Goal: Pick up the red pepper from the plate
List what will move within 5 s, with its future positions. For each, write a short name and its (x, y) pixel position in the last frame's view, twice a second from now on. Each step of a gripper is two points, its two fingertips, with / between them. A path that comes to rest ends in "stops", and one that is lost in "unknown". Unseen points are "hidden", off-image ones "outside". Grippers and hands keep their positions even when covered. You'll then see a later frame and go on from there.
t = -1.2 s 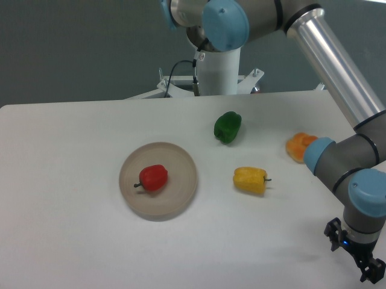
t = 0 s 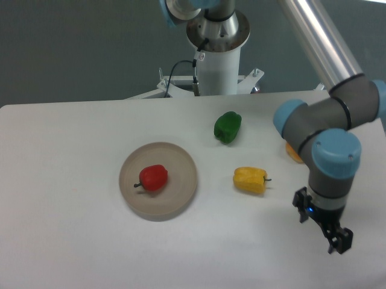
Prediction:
red pepper: (153, 178) (153, 178) (153, 178) (153, 178) (153, 178) (153, 178) (153, 178) (152, 178) (151, 177) (152, 178) (180, 190)
black two-finger gripper: (302, 221)/(330, 252) (250, 184)/(281, 209) (202, 156)/(232, 176) (167, 148)/(194, 169) (151, 151)/(175, 173) (143, 156)/(166, 179) (139, 160)/(162, 182) (137, 163)/(159, 186) (139, 167)/(157, 185) (140, 169)/(157, 185) (168, 180)/(187, 197)

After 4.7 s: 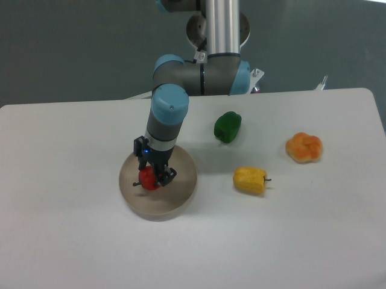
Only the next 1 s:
red pepper: (152, 178) (194, 196) (236, 214)
black two-finger gripper: (141, 169)/(157, 185) (182, 186)/(201, 203) (224, 203)/(245, 221)

